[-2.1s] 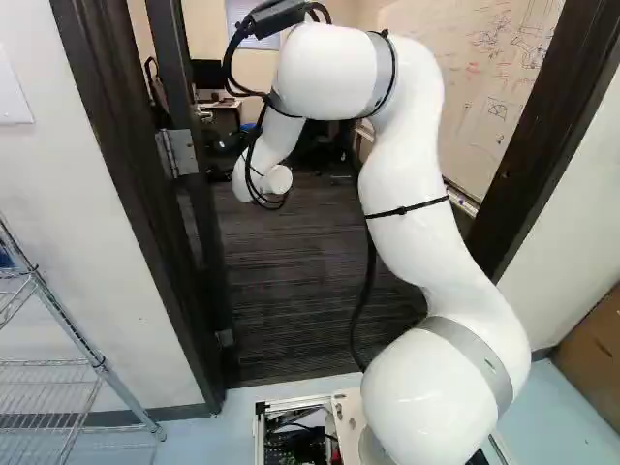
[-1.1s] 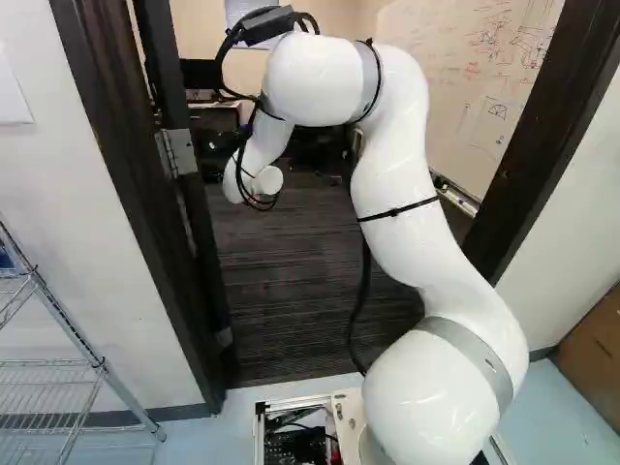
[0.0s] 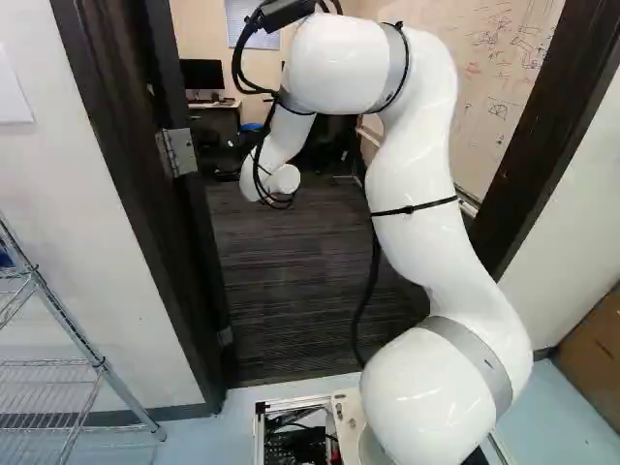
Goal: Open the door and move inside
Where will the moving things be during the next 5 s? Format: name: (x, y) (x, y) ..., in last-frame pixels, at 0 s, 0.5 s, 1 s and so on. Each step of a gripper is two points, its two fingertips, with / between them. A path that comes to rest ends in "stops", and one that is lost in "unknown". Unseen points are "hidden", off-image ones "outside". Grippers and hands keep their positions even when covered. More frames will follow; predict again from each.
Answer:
robot's right gripper: (216, 171)/(247, 159) (230, 171)/(260, 159) (244, 171)/(275, 160) (260, 172)/(292, 163) (276, 173)/(309, 166) (292, 175)/(326, 170) (305, 178)/(342, 175) (312, 181)/(349, 178) (313, 185)/(351, 182) (316, 195)/(356, 192) (319, 206)/(361, 204)

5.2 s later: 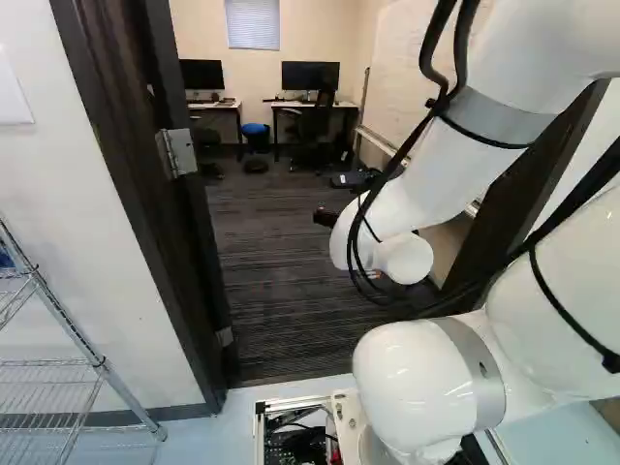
dark wooden door: (172, 180) (173, 181) (172, 183) (164, 190) (153, 199) (142, 208) (129, 220) (112, 236) (88, 254) (68, 275) (57, 301)

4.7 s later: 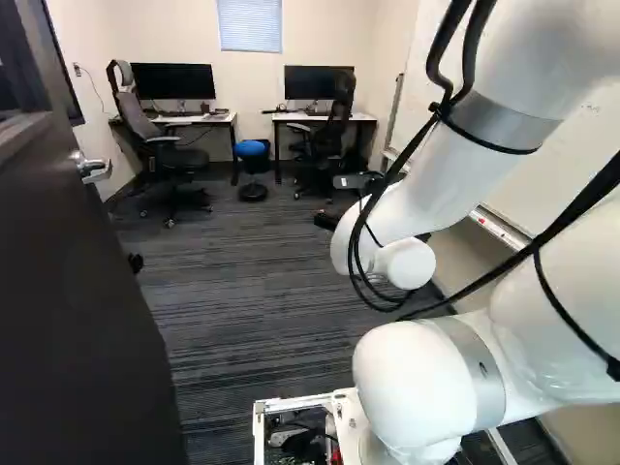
dark wooden door: (63, 283) (52, 314) (47, 357) (41, 407) (25, 444) hidden hidden hidden hidden hidden hidden

